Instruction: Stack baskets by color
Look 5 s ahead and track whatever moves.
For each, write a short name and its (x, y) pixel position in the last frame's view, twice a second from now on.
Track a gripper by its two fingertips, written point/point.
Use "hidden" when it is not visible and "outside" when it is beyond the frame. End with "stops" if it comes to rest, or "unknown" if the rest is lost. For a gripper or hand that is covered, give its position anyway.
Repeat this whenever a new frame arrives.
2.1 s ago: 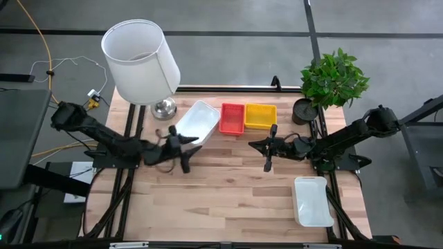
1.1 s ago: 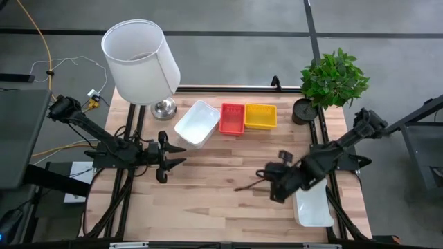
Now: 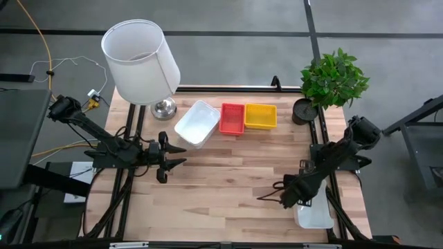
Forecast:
white plastic basket: (312, 203) (290, 197) (268, 190) (246, 181) (227, 159) (213, 132) (203, 114) (200, 118) (203, 124) (208, 129) (215, 134)
white plastic basket: (198, 124) (198, 124) (198, 124) (198, 124) (198, 124) (198, 124) (198, 124) (198, 124) (199, 127) (199, 132) (207, 139)
robot's left gripper: (186, 151)/(186, 159) (186, 151)/(186, 159) (186, 151)/(186, 158) (186, 152)/(186, 159) (186, 153)/(186, 160) (186, 157)/(186, 165) (186, 157)/(185, 165) (185, 160)/(183, 169) stops
robot's right gripper: (306, 187)/(306, 178) (304, 185)/(304, 184) (285, 175)/(285, 175) (252, 155)/(252, 155) (235, 135)/(235, 135) (229, 112)/(229, 112) (219, 94)/(219, 94) (211, 99)/(211, 99) (212, 105)/(212, 105) (216, 109)/(216, 109) (219, 111)/(219, 111)

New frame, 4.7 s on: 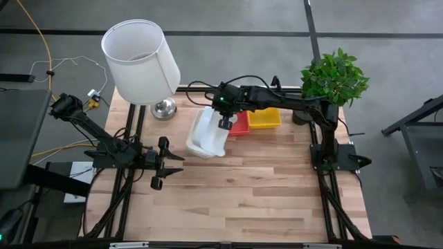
white plastic basket: (215, 131) (215, 136) (214, 141) (213, 147) (211, 140) (212, 139) stops
white plastic basket: (205, 133) (209, 143) stops
robot's right gripper: (219, 110)/(219, 110) (218, 114)/(218, 114) (213, 120)/(213, 120) (209, 126)/(209, 126) (209, 122)/(209, 122) (210, 122)/(210, 122) (212, 125)/(212, 125) (214, 124)/(214, 124) (214, 122)/(214, 122) (214, 122)/(214, 122) (215, 120)/(215, 115)

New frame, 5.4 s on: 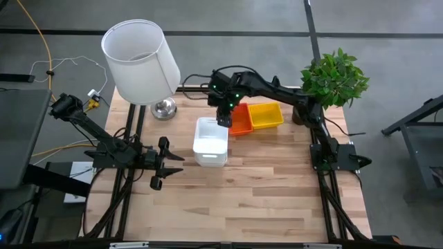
robot's left gripper: (184, 160)/(183, 169) (185, 161)/(183, 169) (185, 160)/(183, 169) (184, 159)/(183, 168) (186, 149)/(186, 157) (200, 147)/(201, 148) (210, 151)/(210, 151) (209, 152)/(209, 152) (193, 150)/(193, 150) (190, 137)/(190, 137) (181, 145)/(181, 145)
robot's right gripper: (216, 119)/(217, 113) (234, 133)/(235, 127) (247, 133)/(247, 133) (247, 127)/(247, 126) (262, 124)/(262, 124) (256, 123)/(256, 123) stops

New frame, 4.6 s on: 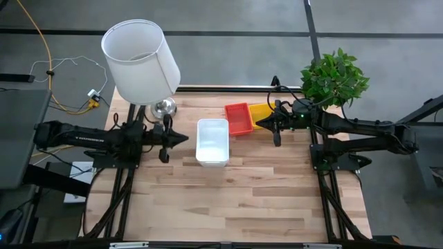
robot's left gripper: (189, 137)/(189, 137) (177, 145)/(177, 145) (174, 146)/(174, 146) stops
robot's right gripper: (256, 123)/(256, 123) (256, 123)/(256, 123) (256, 124)/(256, 124) (269, 129)/(269, 129) (275, 135)/(275, 135) (280, 135)/(280, 135) (279, 141)/(279, 141) stops

